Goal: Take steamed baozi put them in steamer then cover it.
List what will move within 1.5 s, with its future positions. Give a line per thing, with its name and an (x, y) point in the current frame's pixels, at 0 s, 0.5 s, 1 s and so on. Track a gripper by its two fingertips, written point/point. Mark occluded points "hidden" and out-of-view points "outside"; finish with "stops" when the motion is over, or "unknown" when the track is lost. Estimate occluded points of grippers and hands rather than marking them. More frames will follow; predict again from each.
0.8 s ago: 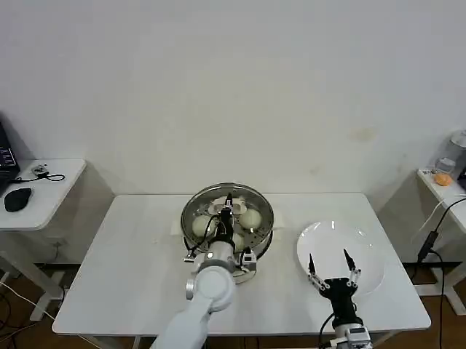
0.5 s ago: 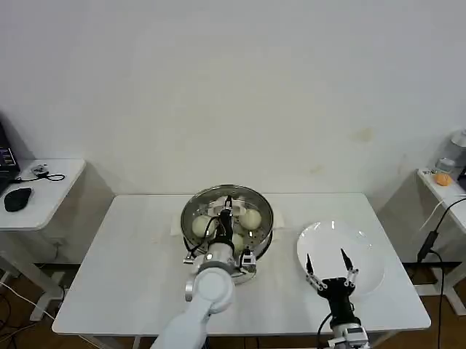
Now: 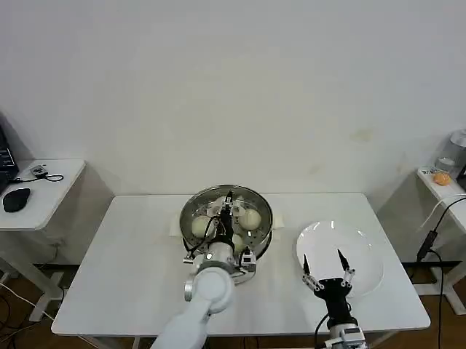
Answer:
robot's left gripper: (235, 189)/(237, 208) (230, 191)/(233, 210) (210, 192)/(219, 212) (129, 223)/(158, 234)
robot's right gripper: (308, 252)/(336, 248) (306, 253)/(334, 248) (307, 256)/(335, 252) (311, 265)/(339, 260)

